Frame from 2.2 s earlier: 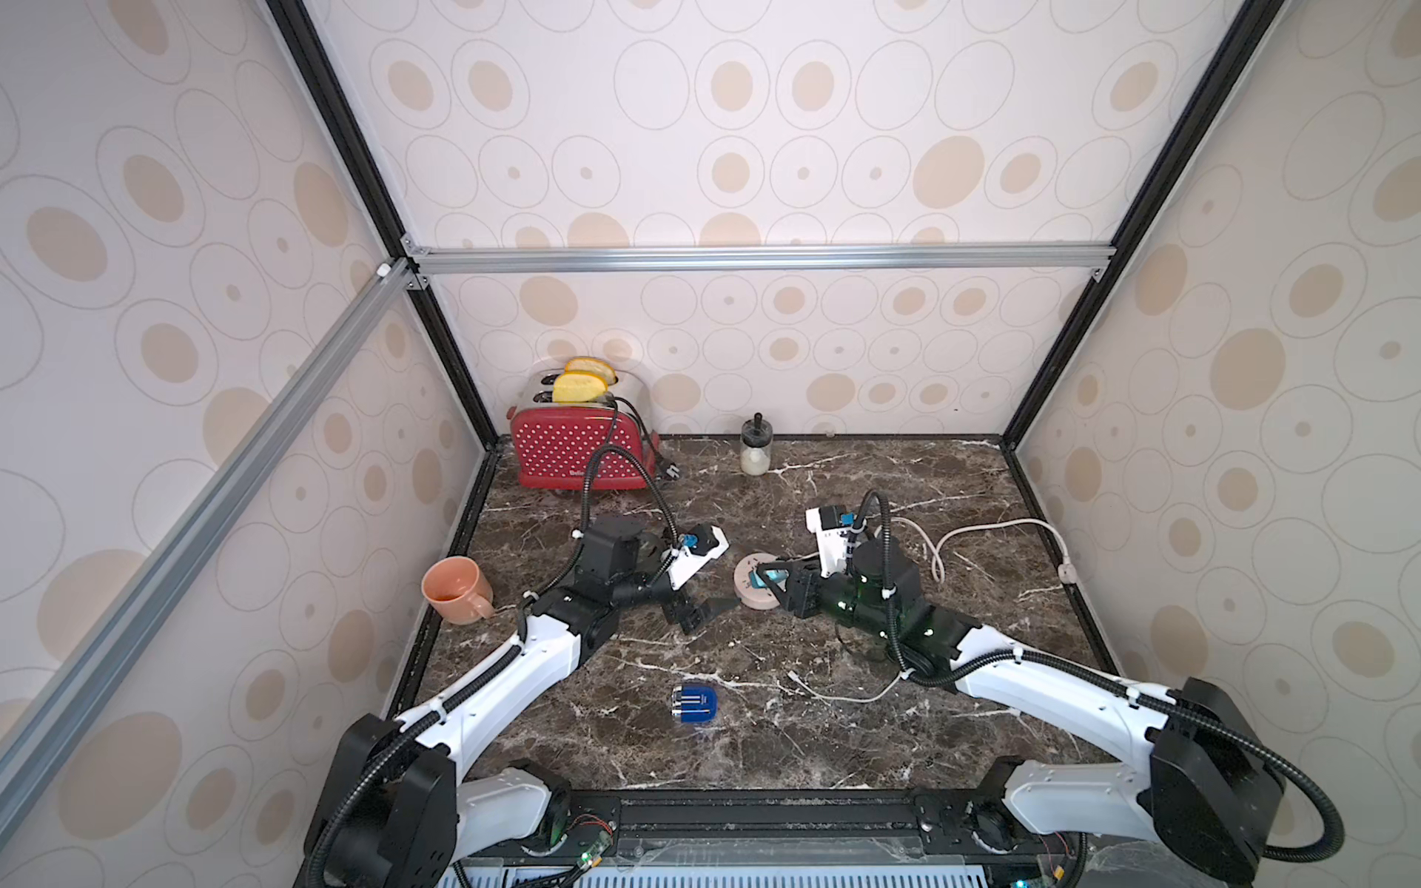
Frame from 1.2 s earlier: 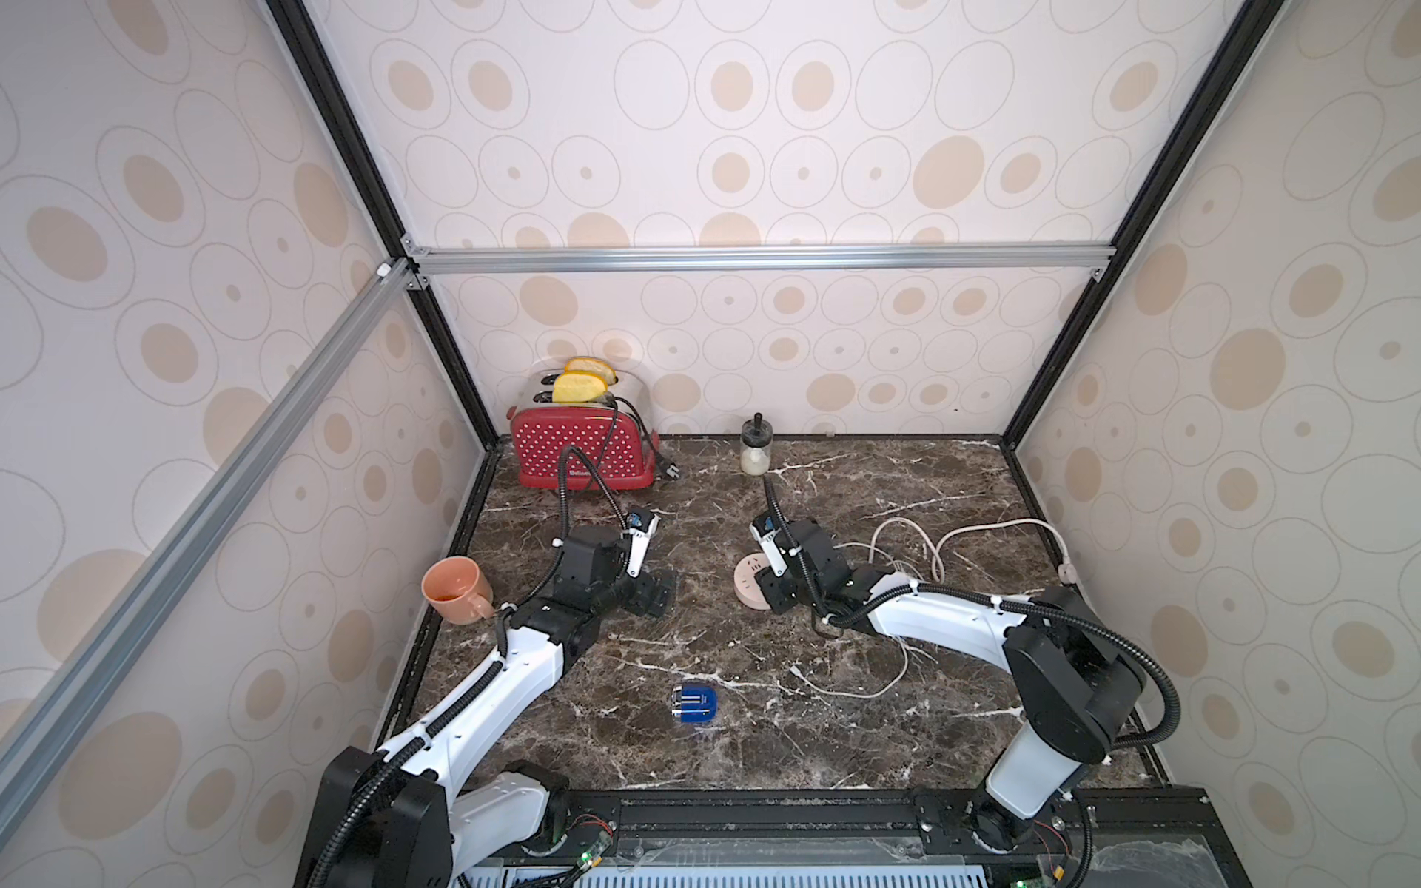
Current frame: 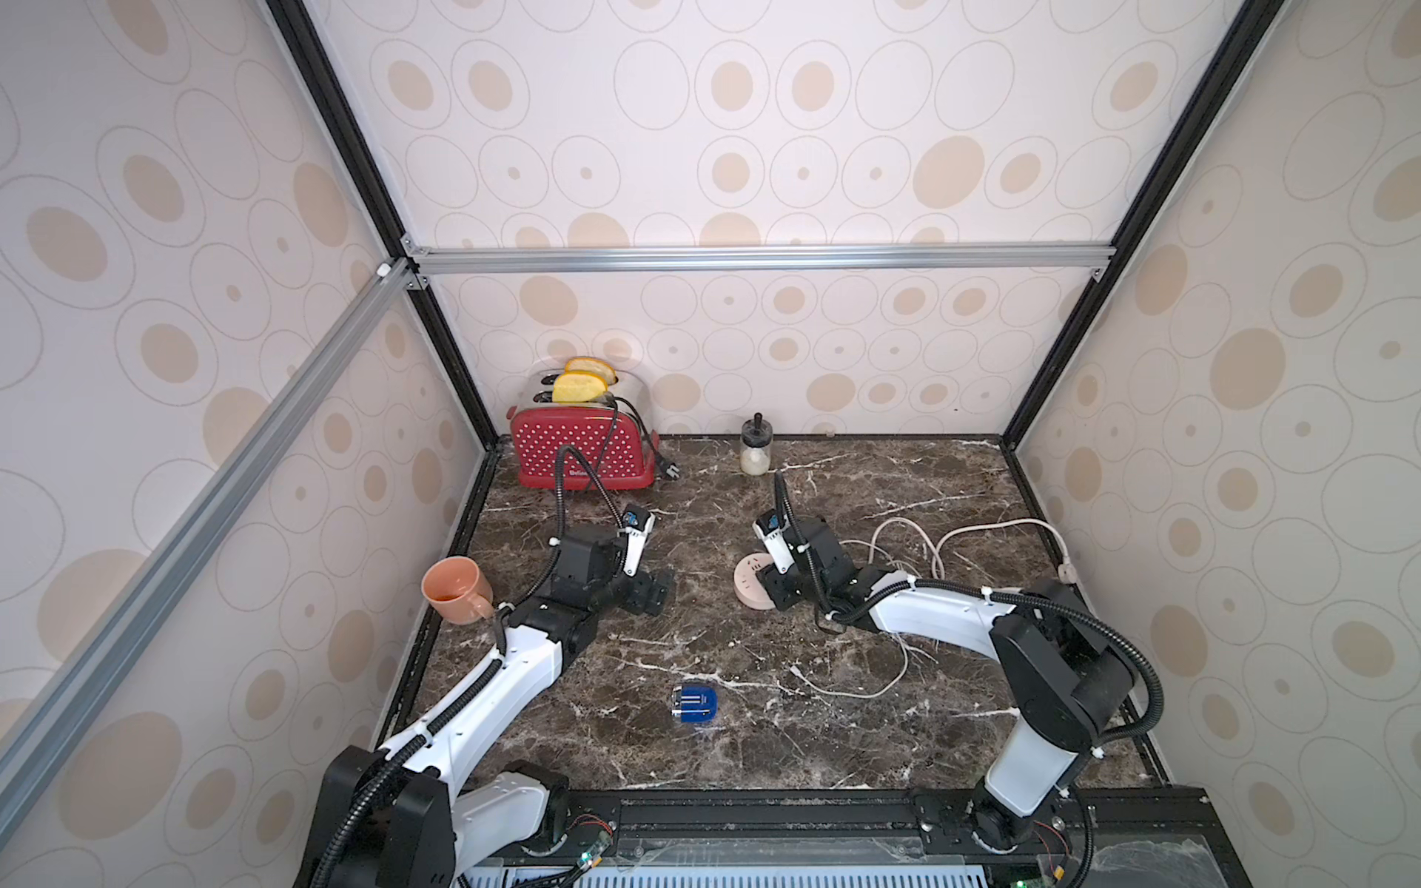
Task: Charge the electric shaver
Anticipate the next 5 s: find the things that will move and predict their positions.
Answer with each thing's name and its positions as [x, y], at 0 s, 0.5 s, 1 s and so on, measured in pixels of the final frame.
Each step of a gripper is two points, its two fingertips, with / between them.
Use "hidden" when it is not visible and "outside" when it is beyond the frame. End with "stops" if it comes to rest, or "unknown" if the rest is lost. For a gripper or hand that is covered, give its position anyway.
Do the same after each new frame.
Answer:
right gripper: [764, 588]/[773, 571] [762, 588]/[770, 571] [758, 587]/[767, 569] [773, 599]/[782, 582] [772, 599]/[781, 582] [771, 599]/[780, 582] [768, 597]/[777, 579] [764, 593]/[773, 575] [761, 591]/[770, 573] [764, 596]/[772, 578] [781, 630]/[790, 612]

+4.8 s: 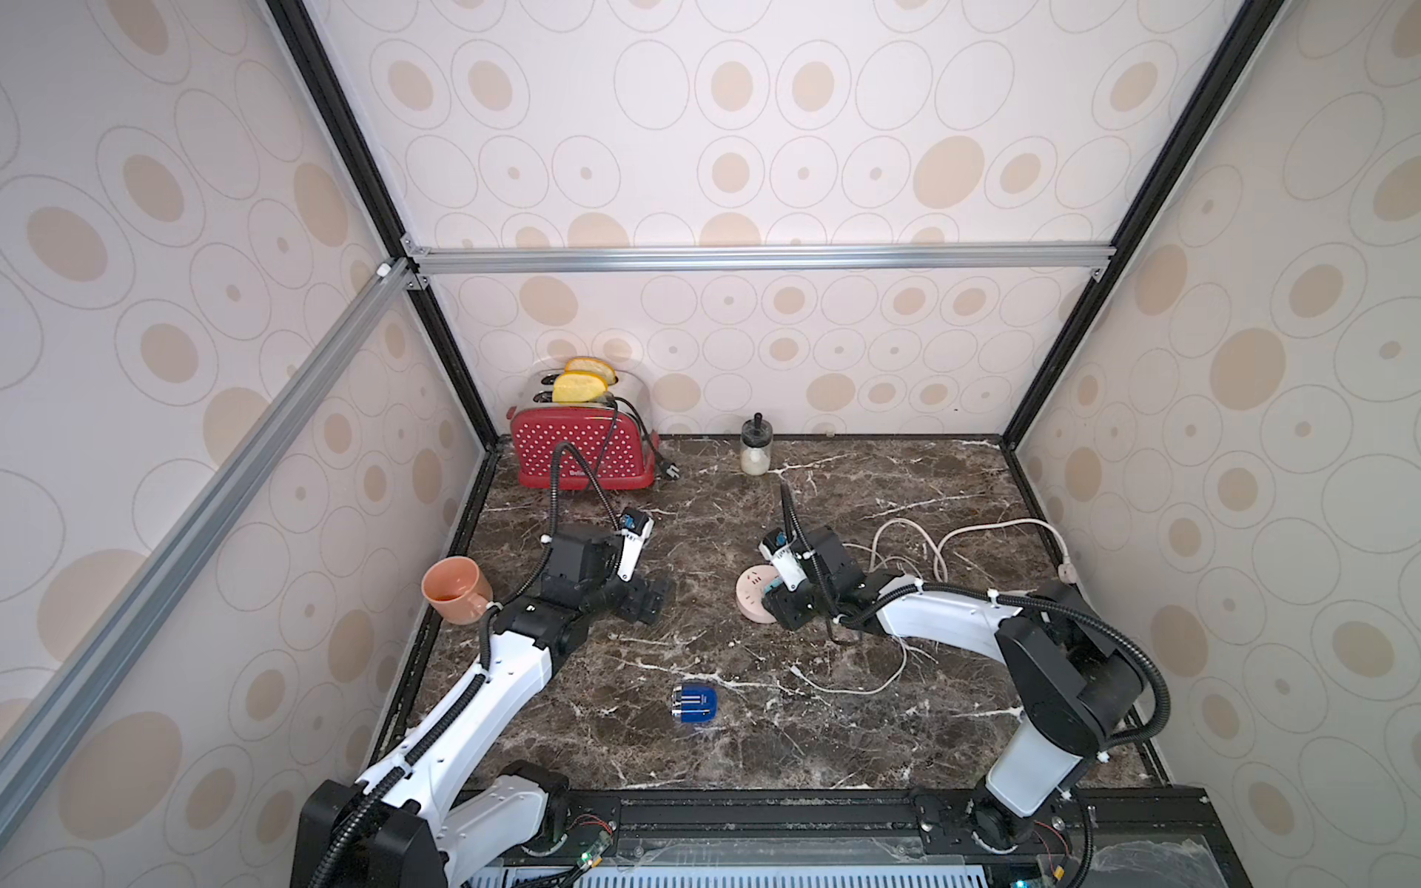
white charging cable: [861, 639] [861, 639] [861, 635] [862, 634] [866, 630] [865, 623] [860, 617] stops
left gripper: [659, 615]/[673, 588] [659, 613]/[673, 586] [659, 615]/[673, 588] [661, 617]/[674, 591] [674, 619]/[689, 596] [716, 617]/[722, 602] [736, 619]/[740, 607] [751, 619]/[753, 608] stops
right gripper: [768, 602]/[777, 584] [799, 673]/[808, 655] [793, 686]/[804, 670] [800, 678]/[806, 670] [802, 656]/[806, 649] [787, 644]/[791, 638] [776, 631]/[779, 624] stops

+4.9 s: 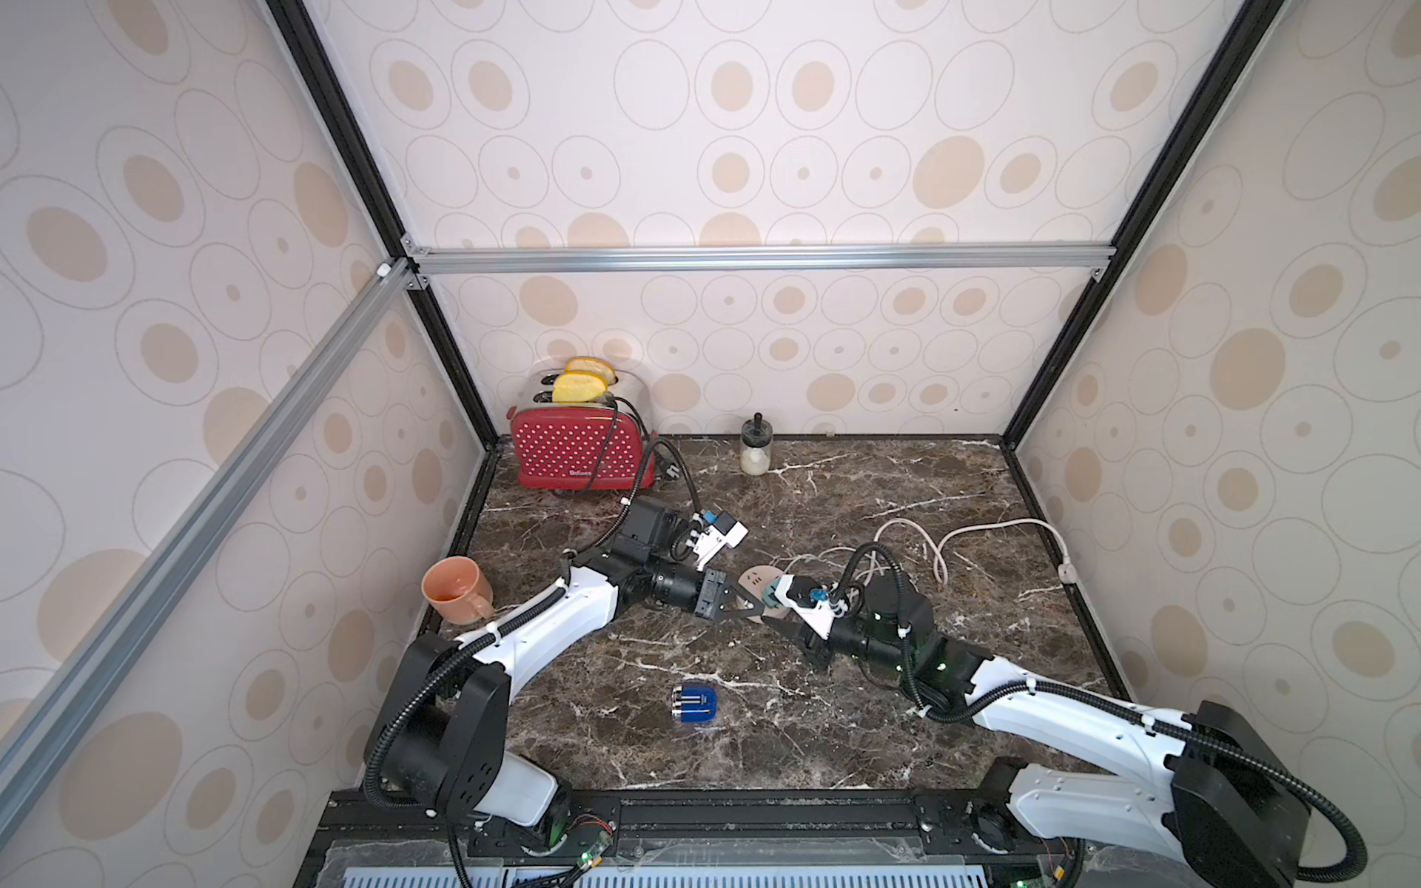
left gripper: [757, 617]/[762, 606] [762, 607]/[763, 601] [761, 606]/[762, 600] [757, 609]/[761, 601] [733, 621]/[741, 610] [677, 653]/[694, 636] [677, 689]/[689, 664] [679, 720]/[685, 688] [688, 721]/[691, 688] [693, 720]/[695, 687] [711, 709]/[709, 677]
right gripper: [770, 624]/[775, 617] [765, 613]/[770, 607] [765, 612]/[770, 605] [767, 614]/[771, 607] [773, 623]/[778, 616] [787, 643]/[792, 637] [796, 641]/[800, 635] [805, 638]/[809, 631] [809, 631]/[813, 624] stops

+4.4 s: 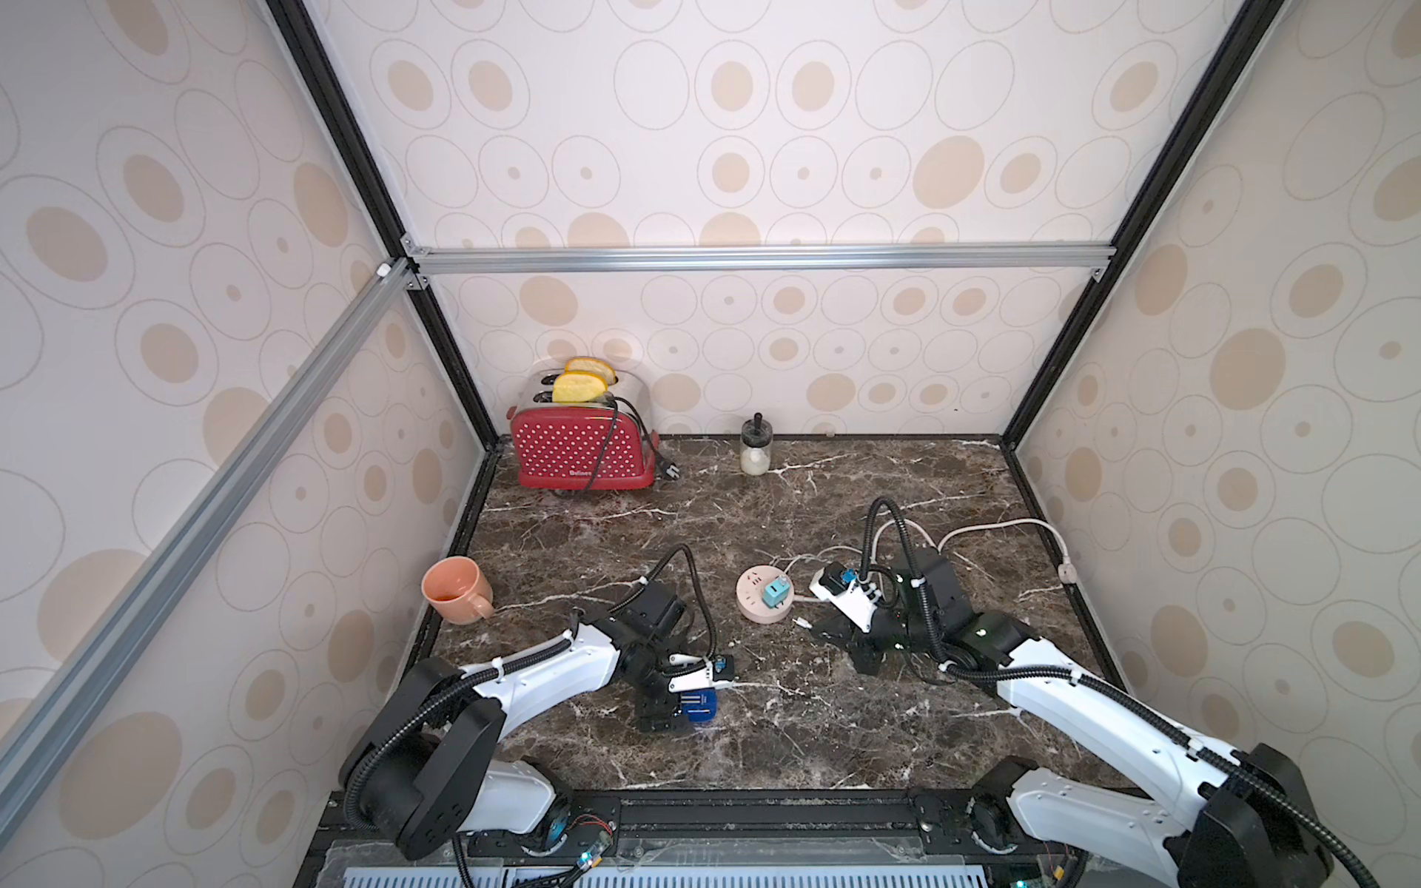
blue electric shaver: [695, 704] [711, 693] [728, 682] [744, 670] [744, 666] [739, 667] [739, 648] stops
left gripper: [690, 721]/[693, 688] [708, 710]/[707, 679] [726, 699]/[721, 669] [744, 688]/[735, 659] [744, 684]/[735, 653] [738, 685]/[732, 654] [735, 666]/[735, 635] stops
right gripper: [810, 628]/[815, 622] [815, 626]/[819, 619] [819, 624]/[824, 617] [824, 622]/[828, 615] [824, 622]/[828, 615] [819, 641]/[823, 634] [808, 650]/[810, 644] [798, 652]/[800, 643] stops

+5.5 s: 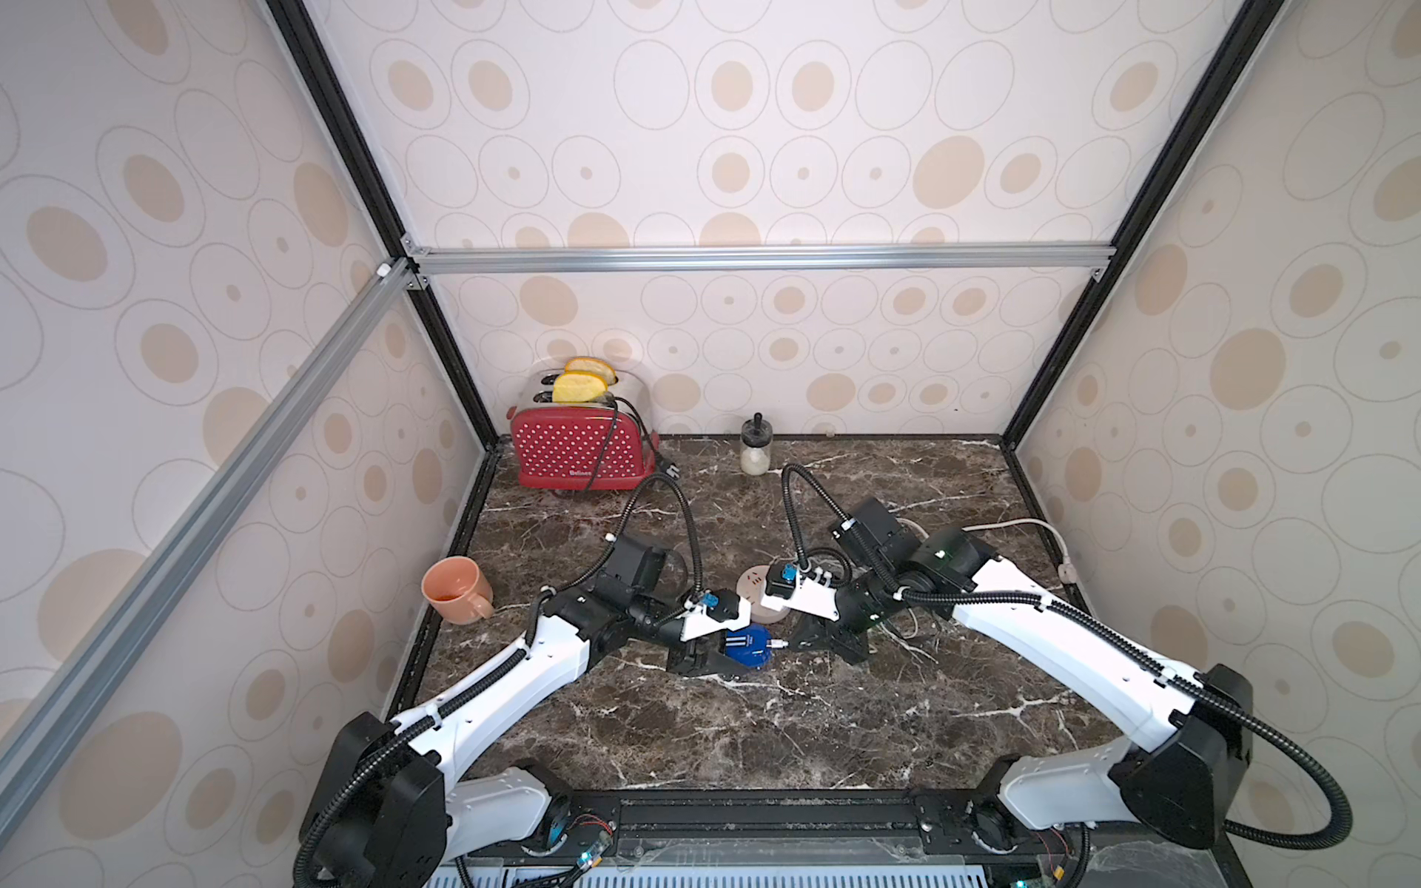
left gripper: [739, 664]/[739, 630] [738, 663]/[738, 630] [734, 661]/[733, 628] [732, 658]/[729, 625] [729, 659]/[726, 626] [729, 662]/[727, 628] [730, 665]/[728, 631] [731, 668]/[729, 635] [731, 676]/[729, 642] [731, 688]/[724, 655] [656, 607]/[665, 580]
right gripper: [788, 648]/[788, 639] [784, 647]/[784, 638] [776, 644]/[776, 635] [770, 643]/[770, 634] [766, 642]/[766, 633] [765, 645]/[765, 636] [764, 649]/[764, 640] [783, 656]/[786, 645] [808, 651]/[813, 637] [824, 626]/[826, 610] [896, 614]/[896, 592]

